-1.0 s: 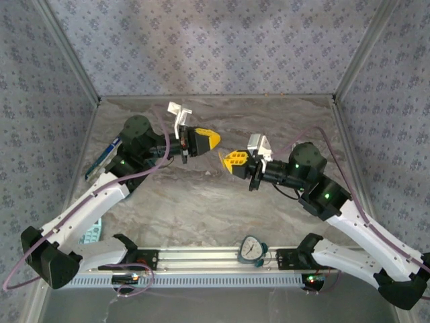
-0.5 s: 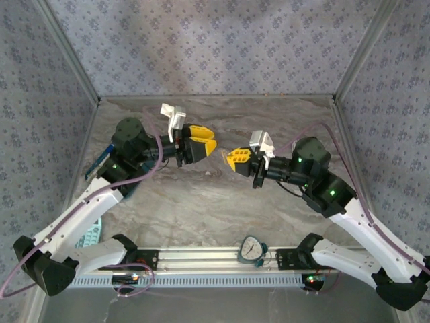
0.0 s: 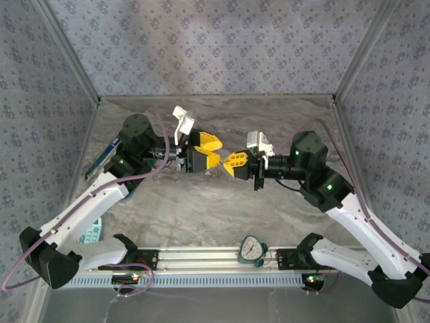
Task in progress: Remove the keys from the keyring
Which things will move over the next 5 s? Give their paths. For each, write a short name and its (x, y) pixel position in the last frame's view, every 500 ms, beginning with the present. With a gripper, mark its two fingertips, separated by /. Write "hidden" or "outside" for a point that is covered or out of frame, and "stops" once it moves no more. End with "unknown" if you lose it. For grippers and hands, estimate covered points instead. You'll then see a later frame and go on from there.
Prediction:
small metal keyring: (221, 160) (221, 159) (224, 157) (222, 157) (222, 156) (223, 155) (222, 154) (217, 158) (221, 150) stops
robot's left gripper: (222, 146)/(220, 157) (226, 156)/(223, 165) (223, 157)/(223, 160) (220, 151)/(219, 159) (220, 149)/(221, 157) (221, 151)/(221, 154) (219, 146)/(219, 146) (216, 137)/(217, 139) (215, 145)/(217, 154) (217, 145)/(219, 155) (218, 148)/(218, 149)
robot's right gripper: (225, 164)/(225, 164) (225, 164)/(225, 164) (226, 162)/(226, 162) (228, 159)/(228, 159) (227, 158)/(227, 158) (226, 159)/(226, 159) (228, 155)/(228, 155) (222, 160)/(222, 160) (227, 153)/(227, 153) stops

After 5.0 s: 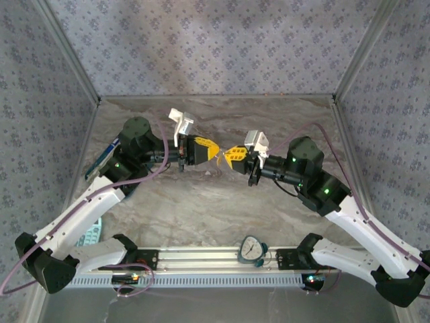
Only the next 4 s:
yellow key tag: (218, 161) (214, 156) (210, 150) (203, 156) (195, 164) (186, 172) stops
small metal keyring: (220, 152) (220, 148) (211, 143) hidden hidden hidden hidden hidden (181, 168)
robot's left gripper: (218, 149)/(218, 149) (218, 144)/(218, 144) (210, 139)/(210, 139) (197, 155)/(197, 155) (187, 163)/(192, 163) (172, 153)/(185, 154) (169, 162)/(182, 163) (143, 152)/(169, 151) (118, 167)/(142, 165)
robot's right gripper: (226, 155)/(226, 155) (222, 159)/(222, 159) (226, 164)/(226, 164) (241, 172)/(242, 172) (244, 174)/(244, 174) (248, 167)/(249, 167) (245, 169)/(249, 169) (264, 147)/(288, 148) (294, 164)/(318, 167)

